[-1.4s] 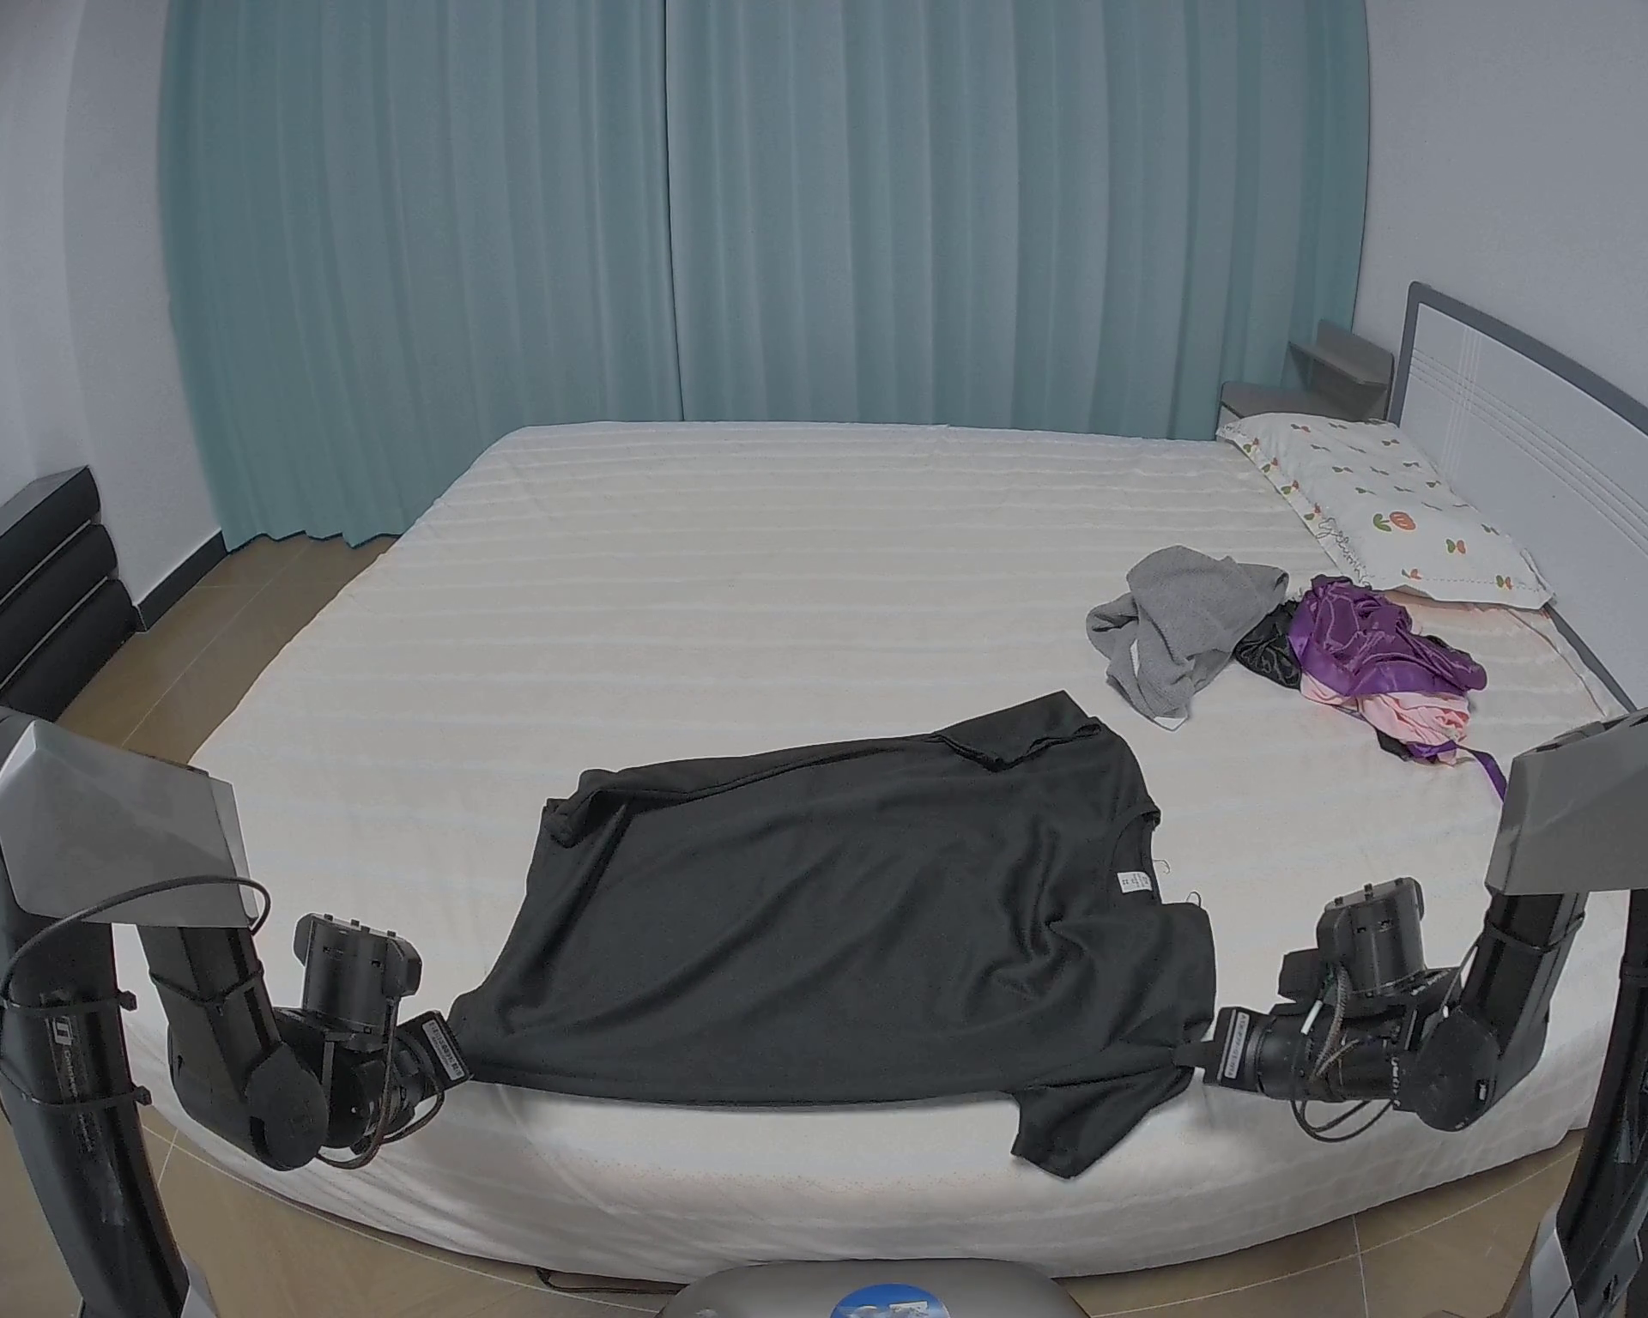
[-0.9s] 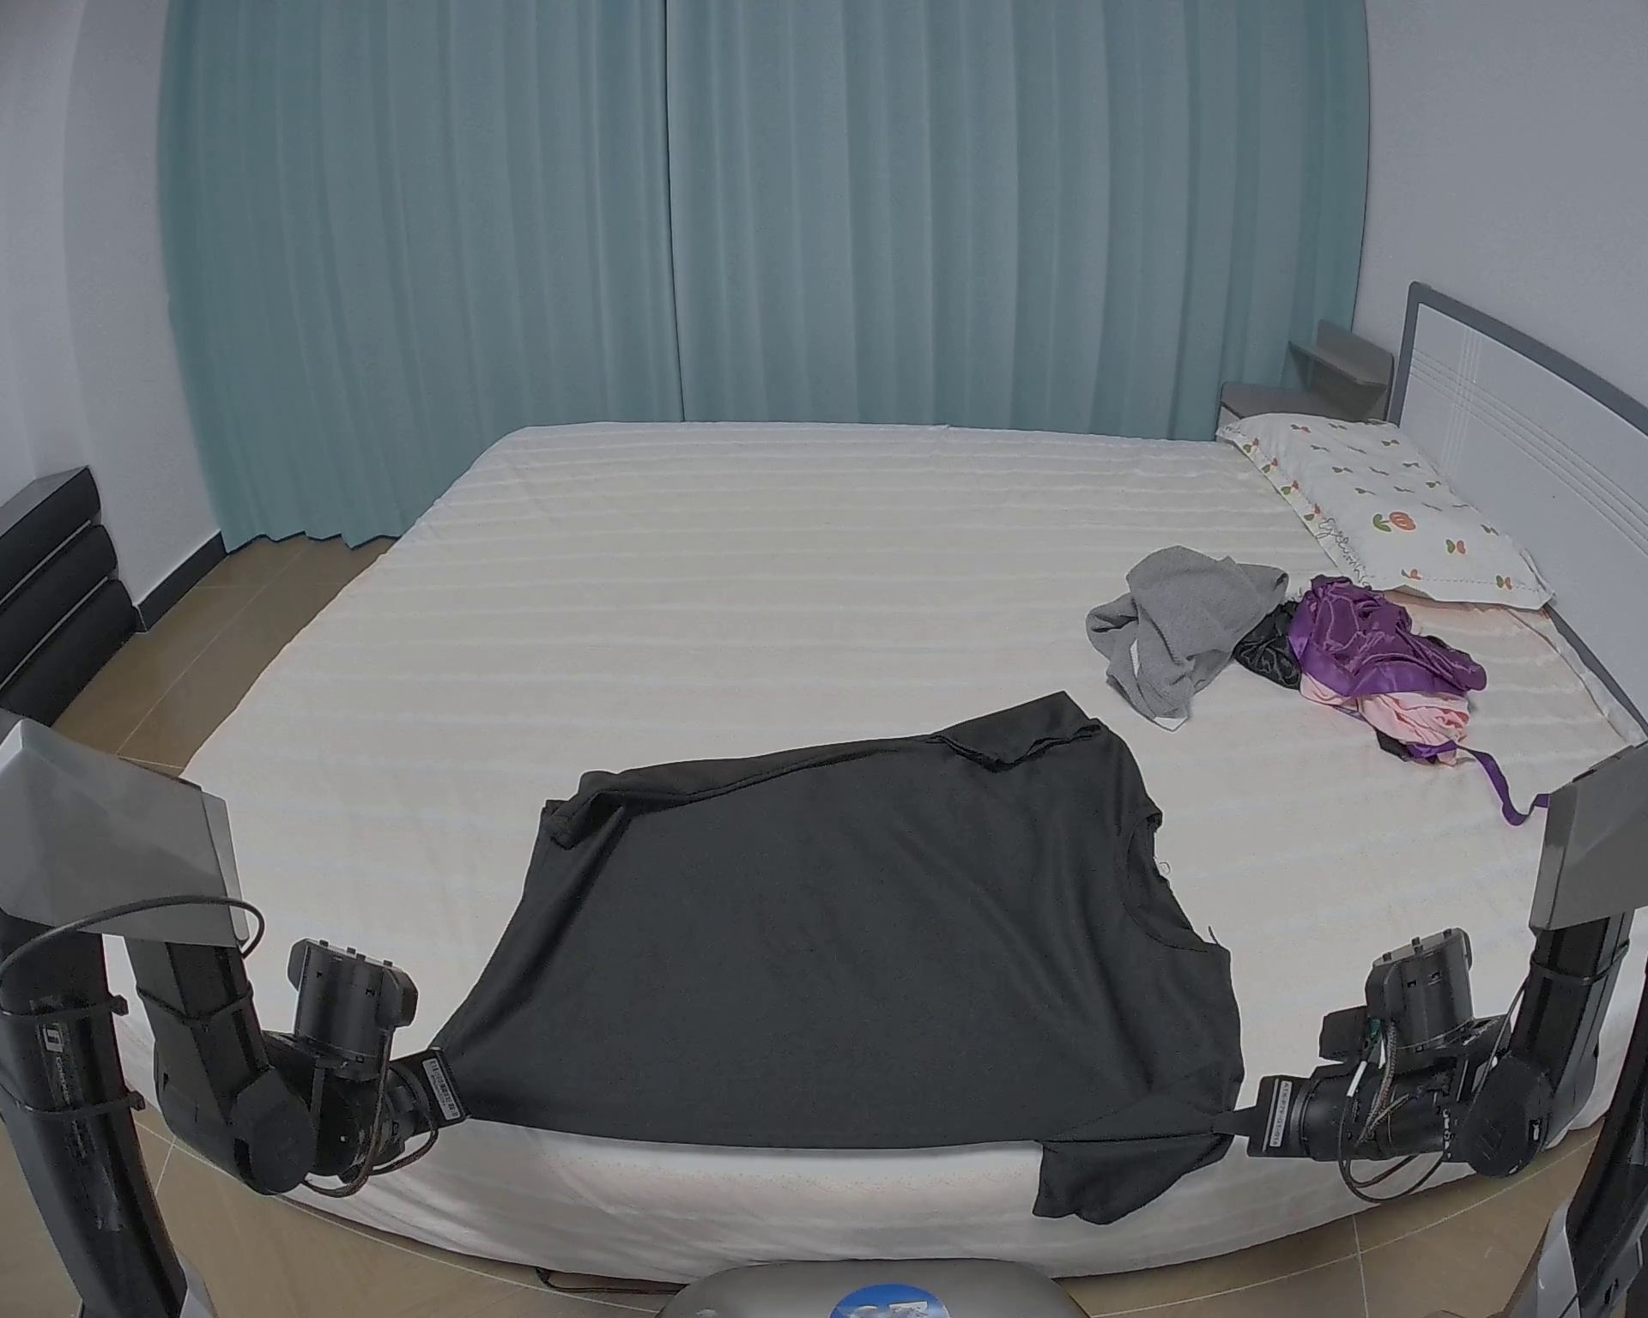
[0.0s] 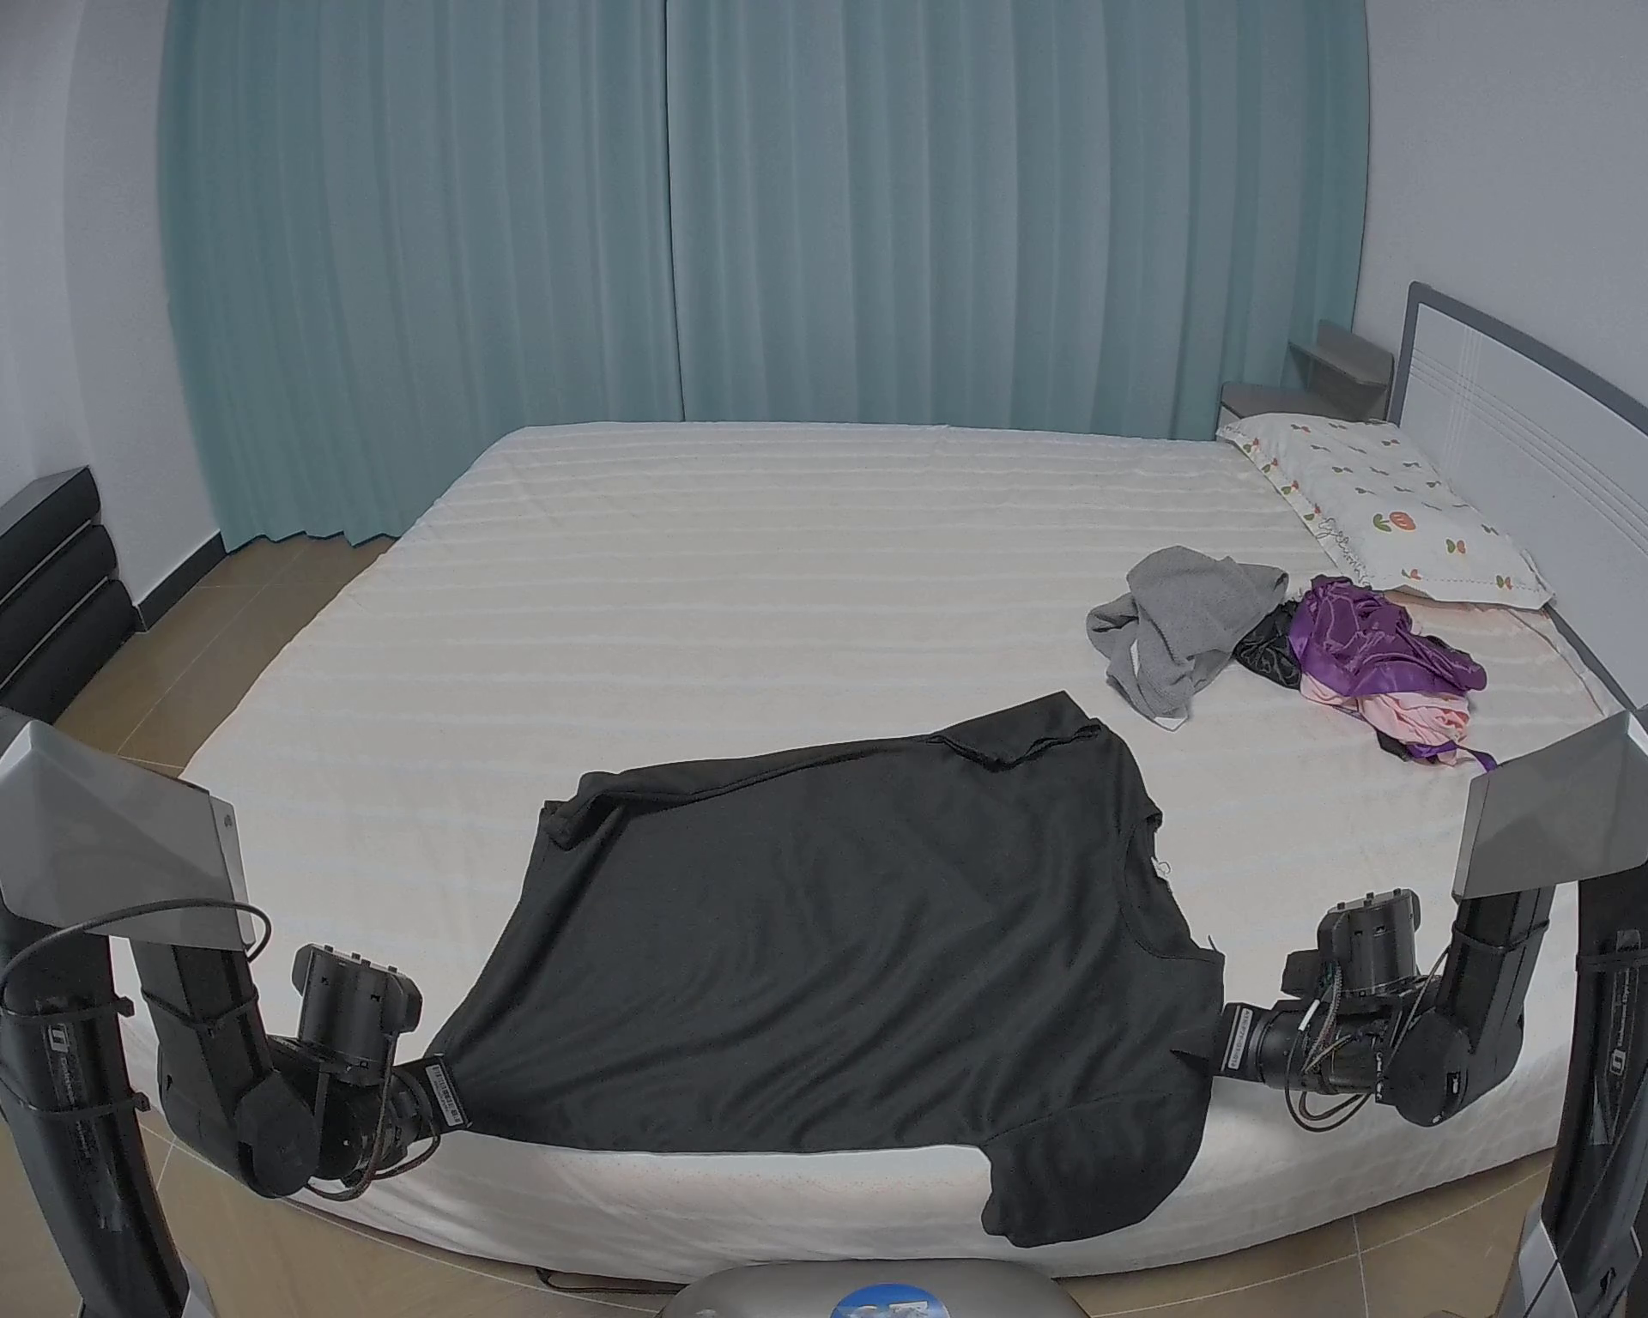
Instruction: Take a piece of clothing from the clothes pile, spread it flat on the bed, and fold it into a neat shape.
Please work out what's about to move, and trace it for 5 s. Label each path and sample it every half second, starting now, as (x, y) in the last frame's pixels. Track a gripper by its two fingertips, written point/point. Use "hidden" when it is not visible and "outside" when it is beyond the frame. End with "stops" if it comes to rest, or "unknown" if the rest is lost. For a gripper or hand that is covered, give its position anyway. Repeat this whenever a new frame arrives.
black t-shirt: (868, 960) (871, 962) (873, 964) (875, 965) (873, 965) (891, 965) (923, 985) (930, 1001) stops
robot's left gripper: (417, 1097)/(423, 1096) (422, 1103)/(427, 1102) (441, 1113)/(446, 1112) (406, 1103)/(507, 1065) (412, 1054)/(503, 998) (409, 1043)/(496, 982) (413, 1044)/(501, 982) (455, 987)/(543, 923) (547, 886)/(632, 821) (614, 879)/(693, 814) (616, 898)/(696, 834)
robot's right gripper: (1176, 1039)/(1214, 1048) (1240, 1042)/(1244, 1043) (1249, 1044)/(1254, 1045) (1199, 1009)/(1271, 1047) (1205, 977)/(1268, 1031) (1202, 983)/(1266, 1037) (1203, 977)/(1266, 1030) (1199, 980)/(1262, 1033) (1191, 986)/(1256, 1038) (1182, 996)/(1248, 1046) (1180, 1000)/(1246, 1050)

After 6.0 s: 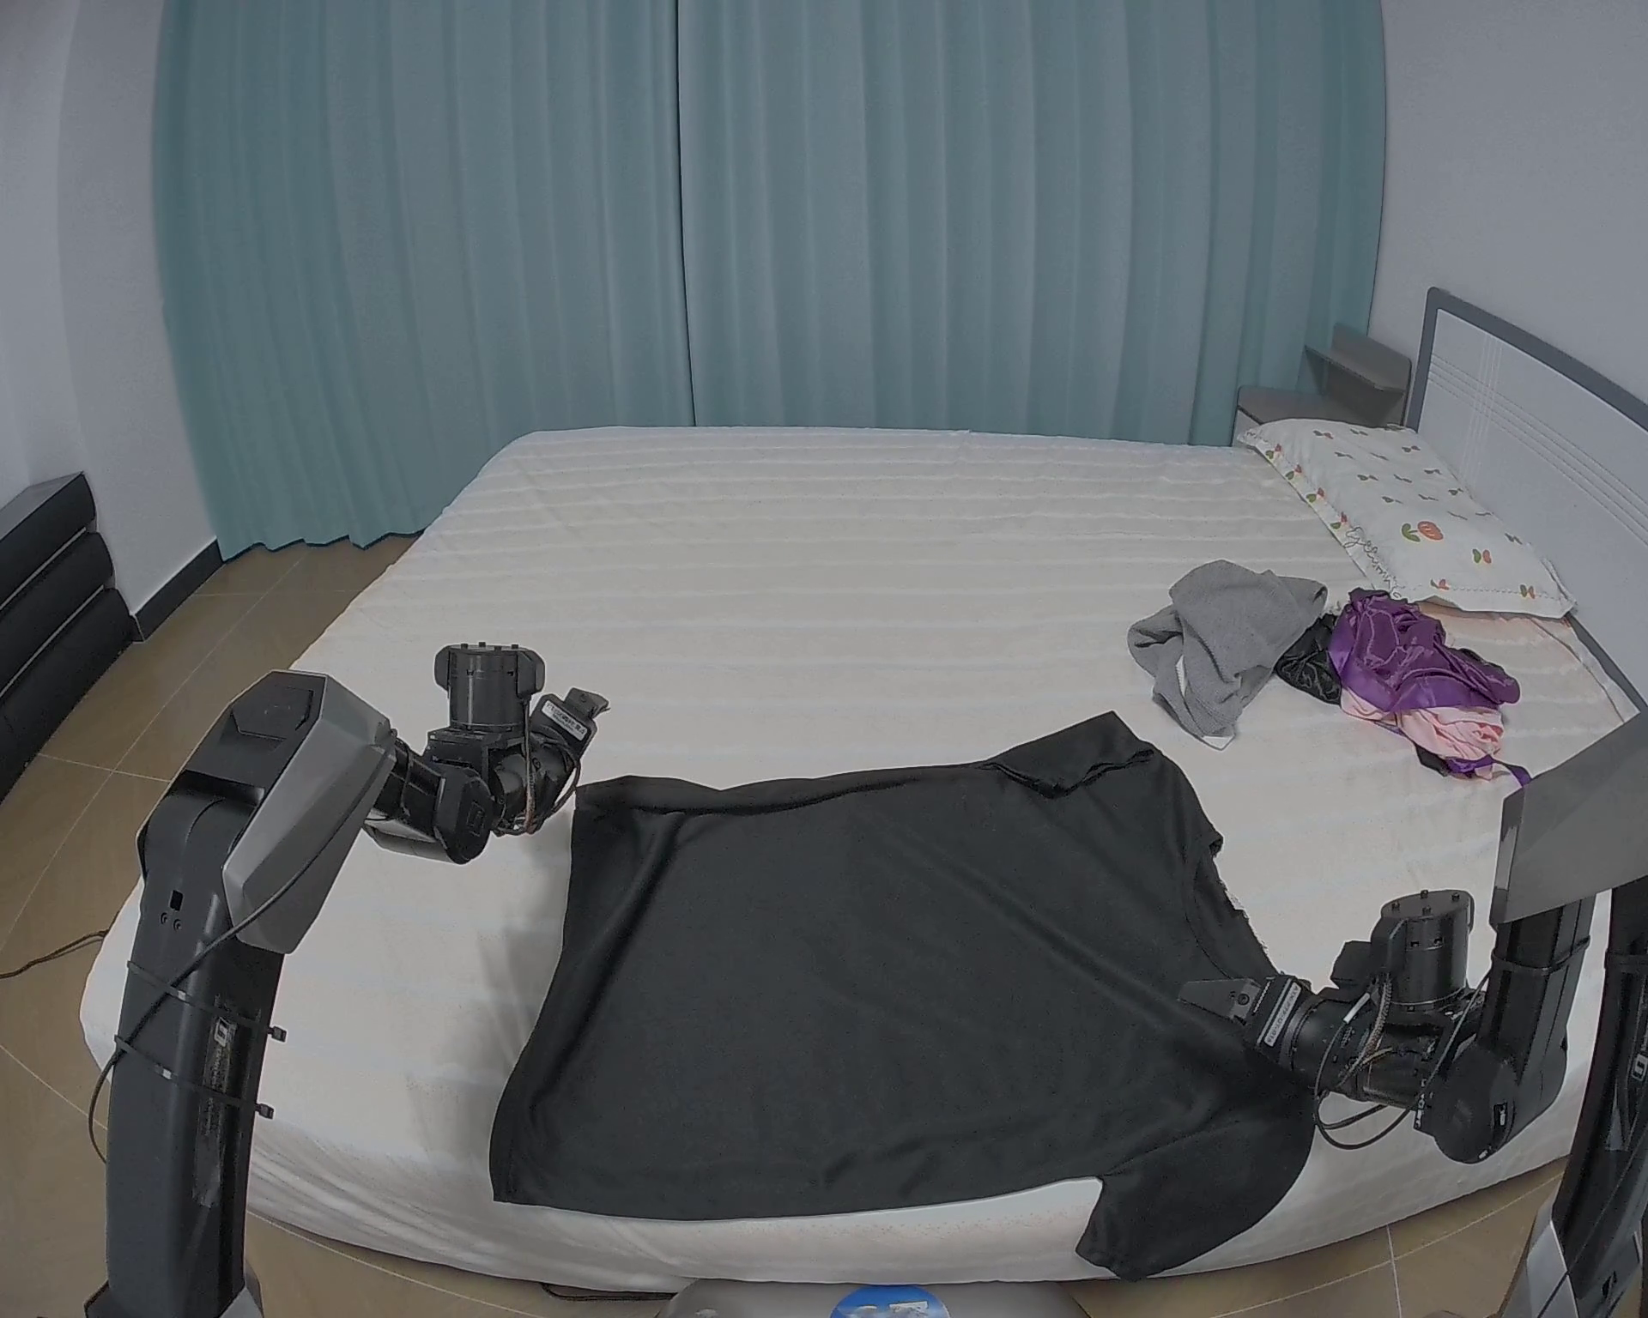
black t-shirt: (922, 994) (922, 994) (919, 992) (915, 986) (916, 980) (912, 978) (912, 978) (911, 974) (911, 952) stops
robot's left gripper: (550, 791)/(600, 708) (569, 816)/(628, 743) (596, 798)/(607, 785) (578, 750)/(582, 746) (565, 745)/(568, 741) (555, 748)/(558, 744) (550, 750)/(554, 746) (552, 751)/(555, 747) (545, 724)/(549, 720) (545, 695)/(548, 692) (555, 709)/(558, 705)
robot's right gripper: (1187, 993)/(1253, 1043) (1183, 997)/(1250, 1046) (1179, 997)/(1247, 1046) (1174, 915)/(1241, 967) (1151, 761)/(1218, 817) (1142, 716)/(1208, 764) (1129, 748)/(1194, 792) (1159, 775)/(1171, 784) (1204, 721)/(1207, 724) (1221, 680)/(1224, 682) (1203, 720)/(1207, 723)

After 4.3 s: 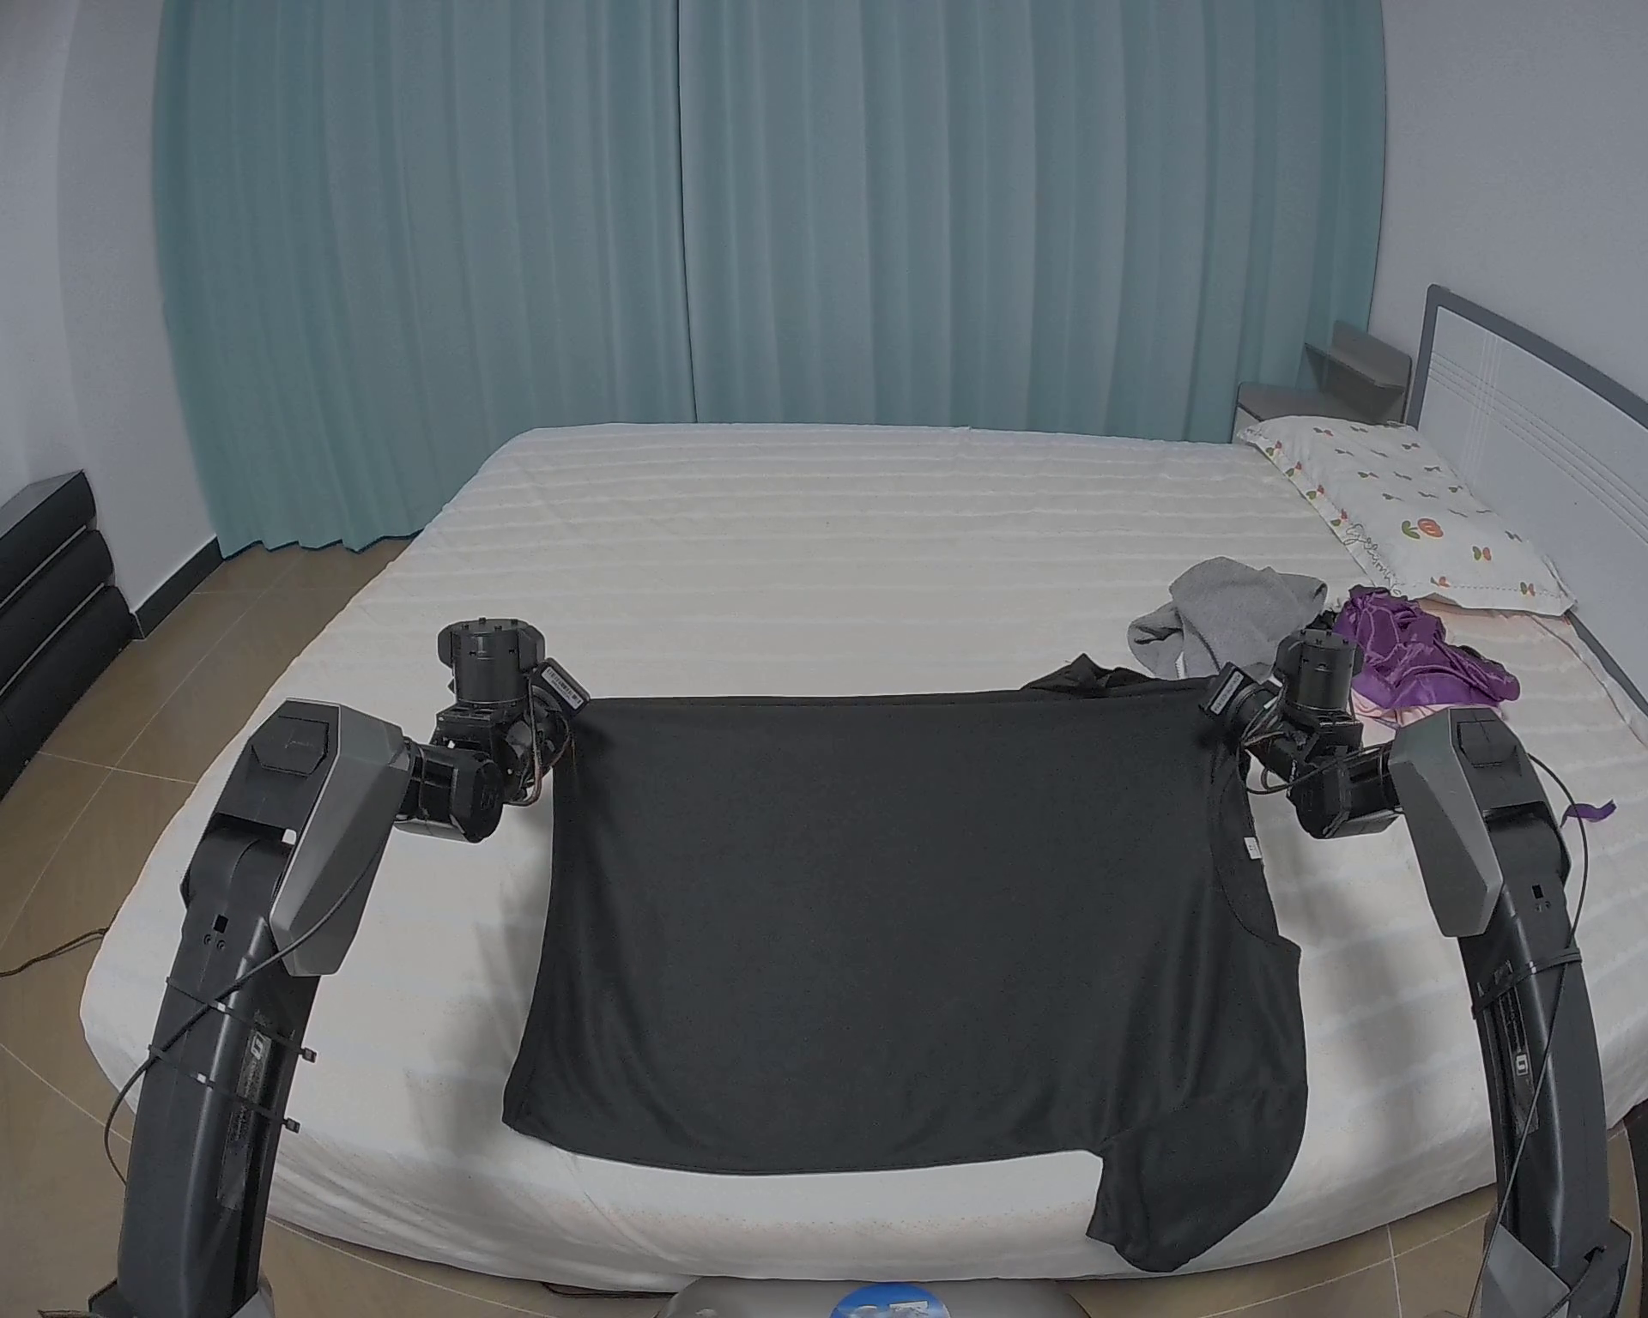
black t-shirt: (914, 929) (914, 940) (917, 949) (919, 953) (919, 953) (919, 953) (917, 920) (909, 903) (863, 911) stops
robot's left gripper: (543, 703)/(547, 699) (549, 696)/(552, 692) (547, 730)/(575, 703) (516, 770)/(581, 705) (502, 832)/(573, 761) (496, 975)/(570, 891) (493, 1081)/(563, 993) (497, 1077)/(564, 985) (484, 1071)/(548, 979) (452, 1087)/(533, 1022) (454, 1070)/(543, 1017)
robot's right gripper: (1219, 689)/(1223, 692) (1209, 705)/(1213, 708) (1186, 727)/(1213, 746) (1186, 699)/(1246, 749) (1204, 770)/(1265, 832) (1225, 920)/(1282, 990) (1235, 992)/(1289, 1063) (1233, 997)/(1287, 1068) stops

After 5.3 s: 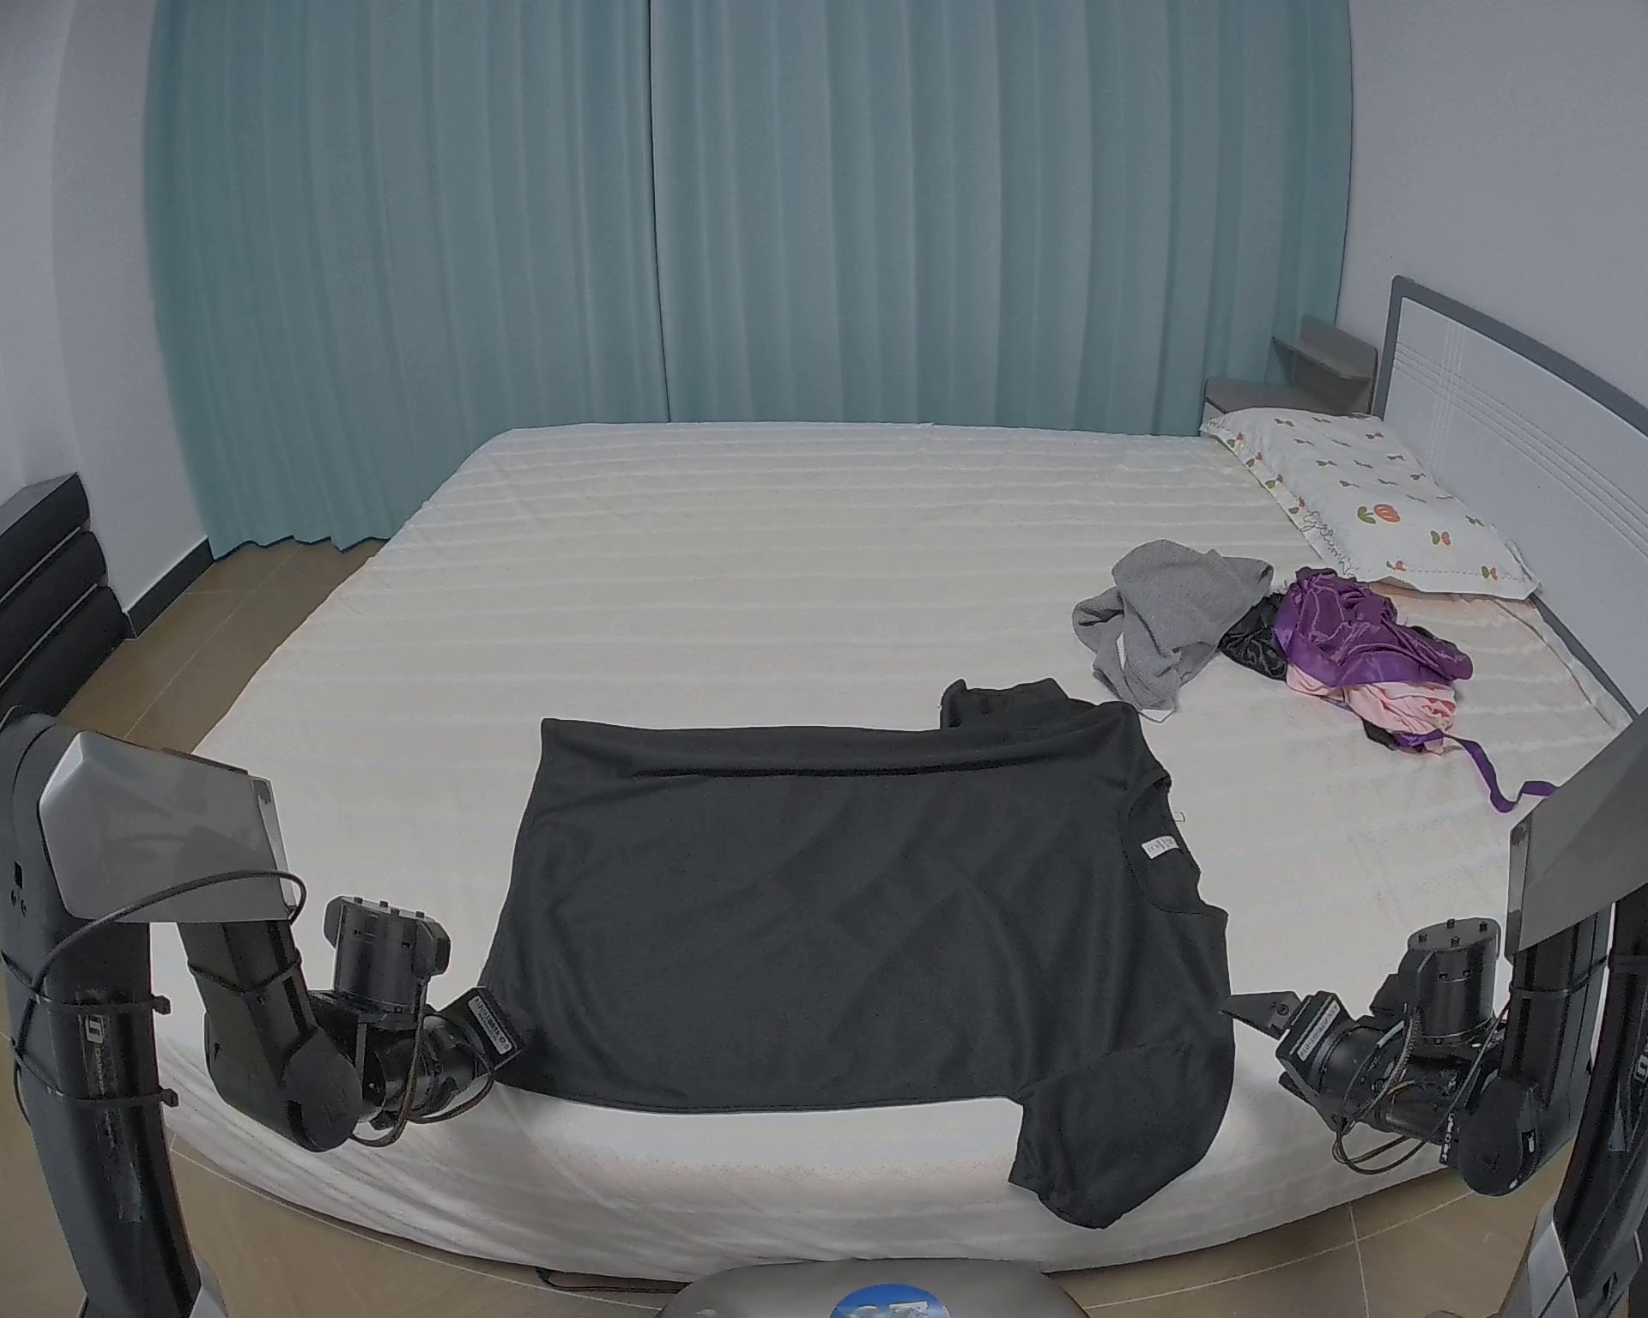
robot's left gripper: (470, 1061)/(528, 1023) (480, 1055)/(484, 1051) stops
robot's right gripper: (1229, 1007)/(1284, 1077) (1221, 1024)/(1284, 1084) (1192, 1021)/(1262, 1069) (1174, 1009)/(1234, 1048) (1207, 982)/(1211, 984) (1175, 937)/(1216, 957) (1165, 989)/(1239, 1016) (1156, 1049)/(1231, 1063) (1142, 1055)/(1214, 1069) (1176, 1061)/(1186, 1062) (1211, 1073)/(1215, 1073)

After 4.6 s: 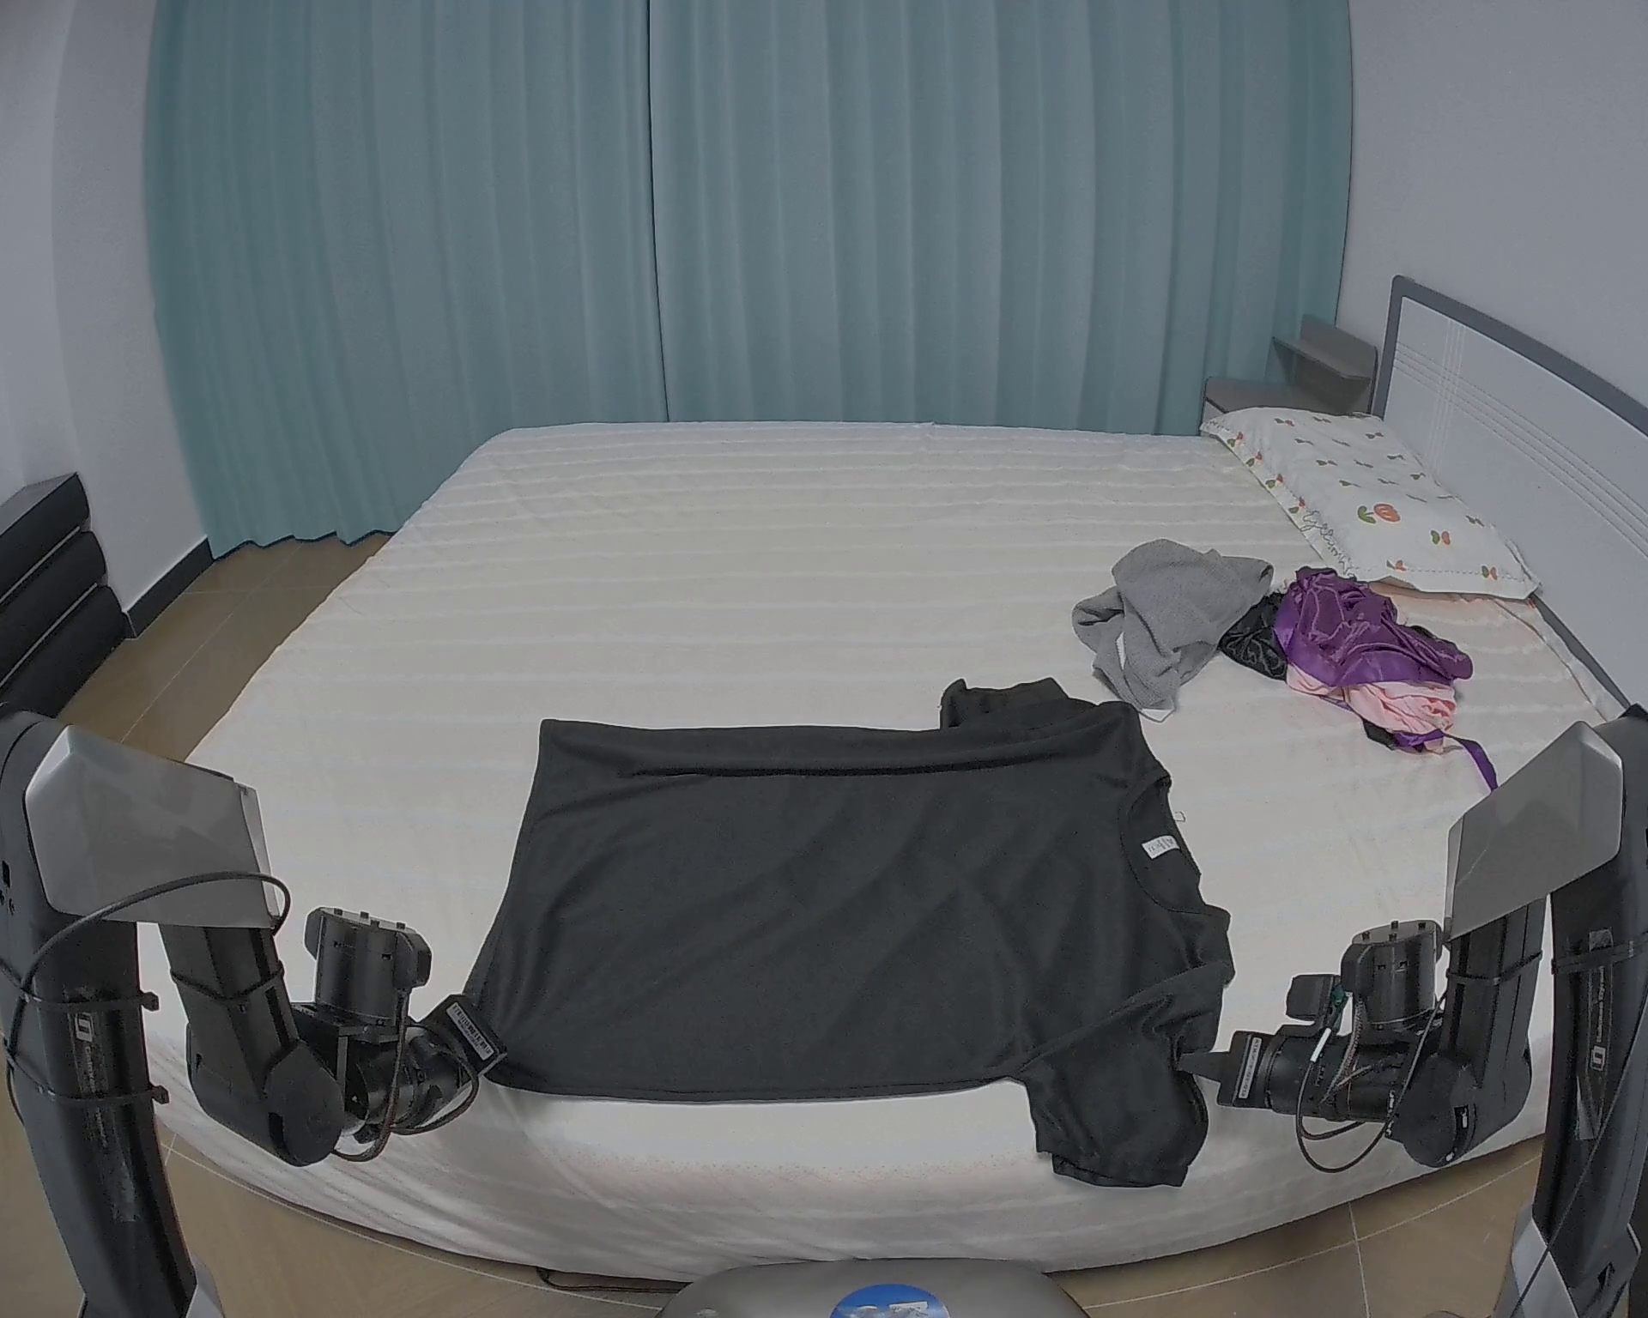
black t-shirt: (857, 909) (860, 913) (863, 916) (866, 945) (869, 974) (869, 997) (869, 1002) (877, 956) (879, 936) stops
robot's left gripper: (478, 1055)/(483, 1050) (476, 1055)/(481, 1051) (456, 1065)/(461, 1062) (446, 1101)/(452, 1099) (435, 1141)/(442, 1139) (424, 1171)/(431, 1171) (414, 1191)/(422, 1191) (424, 1090)/(431, 1088) (416, 1028)/(423, 1026) (422, 1012)/(430, 1010) (440, 989)/(446, 986)
robot's right gripper: (1183, 1062)/(1187, 1062) (1219, 1089)/(1223, 1090) (1236, 1103)/(1240, 1104) (1261, 1128)/(1265, 1129) (1286, 1147)/(1290, 1147) (1302, 1162)/(1307, 1162) (1312, 1170)/(1317, 1169) (1315, 1038)/(1320, 1039) (1306, 980)/(1310, 981) (1300, 968)/(1305, 970) (1266, 929)/(1271, 930)

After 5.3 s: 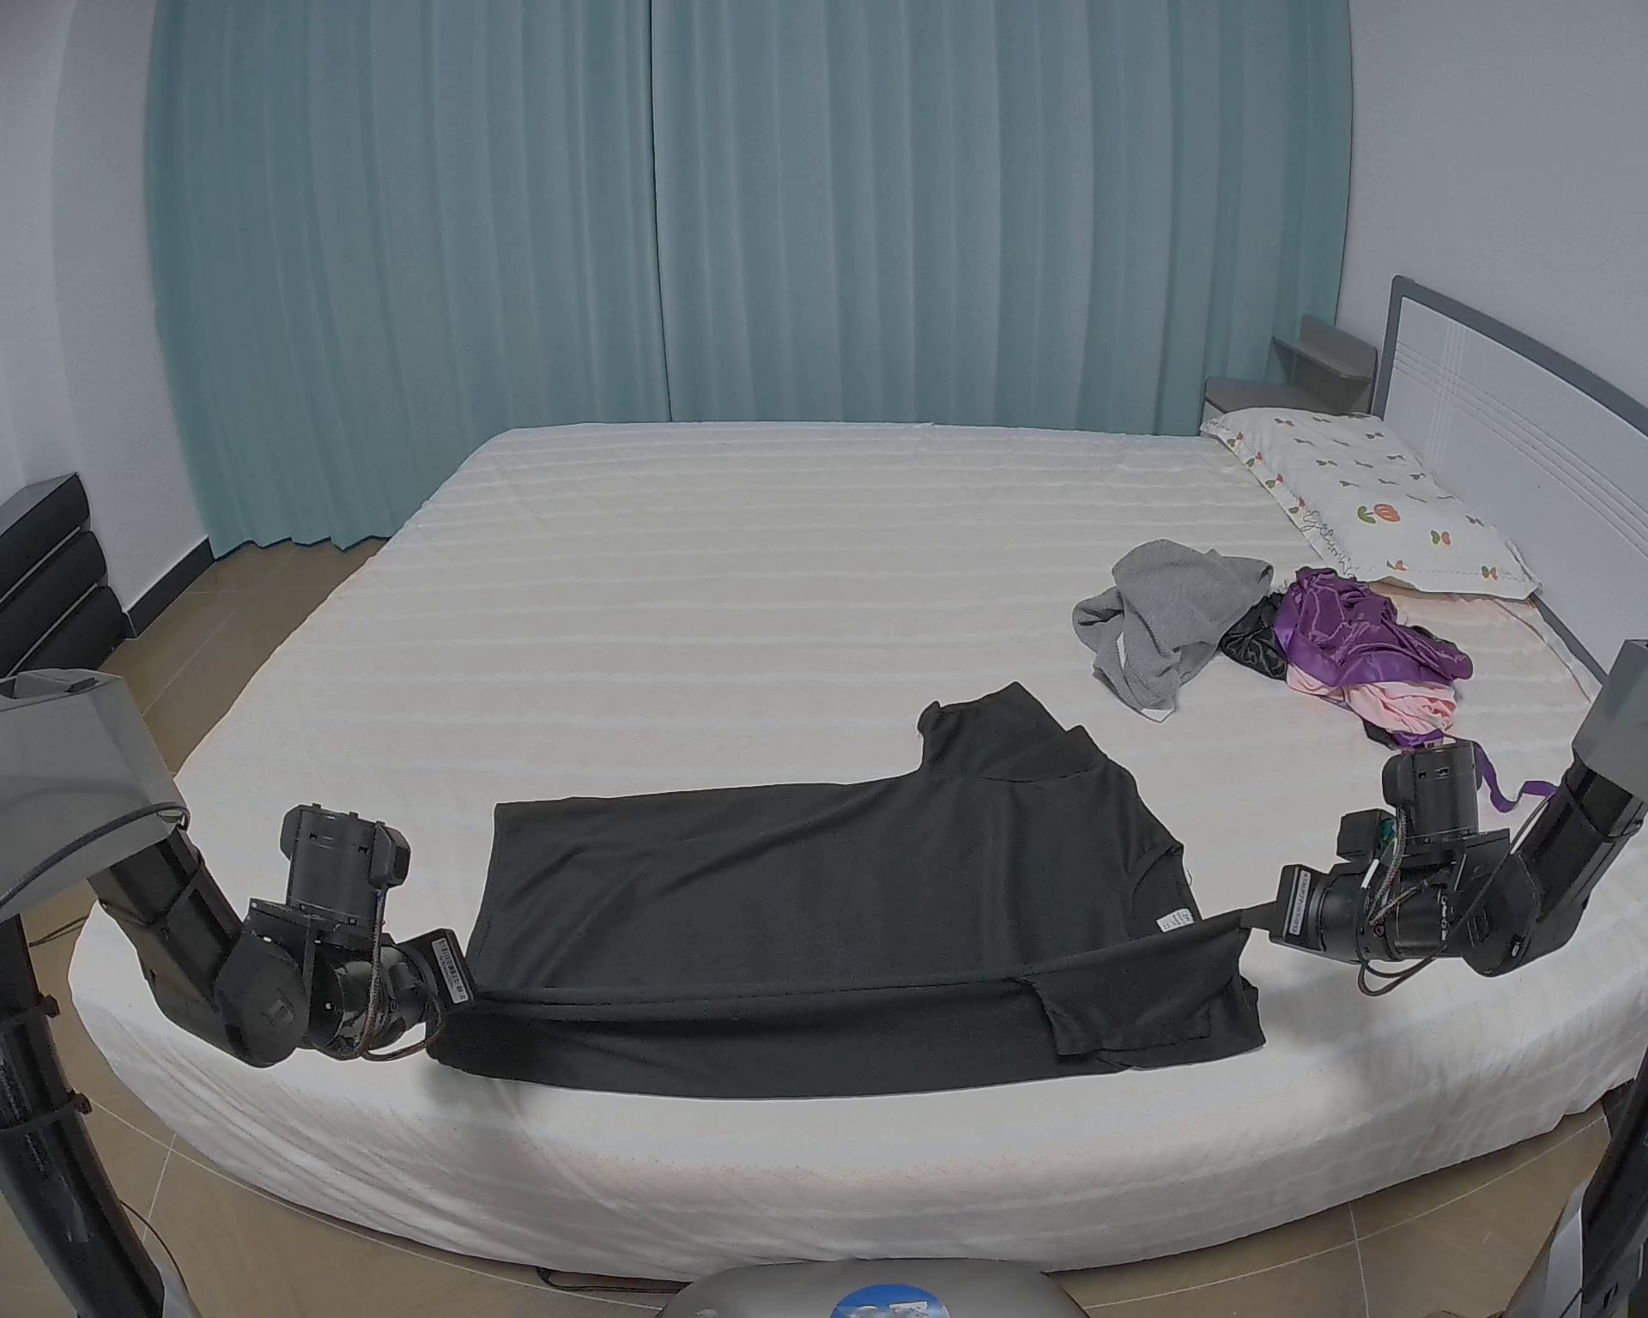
black t-shirt: (868, 929) (868, 929) (868, 929) (868, 929) (868, 939) (868, 964) (868, 978) stops
robot's left gripper: (434, 986)/(441, 984) (464, 971)/(470, 968) (448, 983)/(531, 923) (433, 967)/(506, 887) (435, 949)/(504, 864) (446, 1032)/(542, 971) (444, 1042)/(545, 989) (476, 1006)/(485, 1001) (449, 975)/(454, 971) stops
robot's right gripper: (1248, 920)/(1253, 921) (1228, 910)/(1233, 911) (1174, 892)/(1251, 927) (1217, 898)/(1295, 960) (1220, 926)/(1293, 992) (1206, 973)/(1281, 1036) (1205, 978)/(1280, 1041) (1204, 976)/(1279, 1039) (1203, 946)/(1278, 1008) (1183, 958)/(1264, 985) (1145, 960)/(1221, 974)

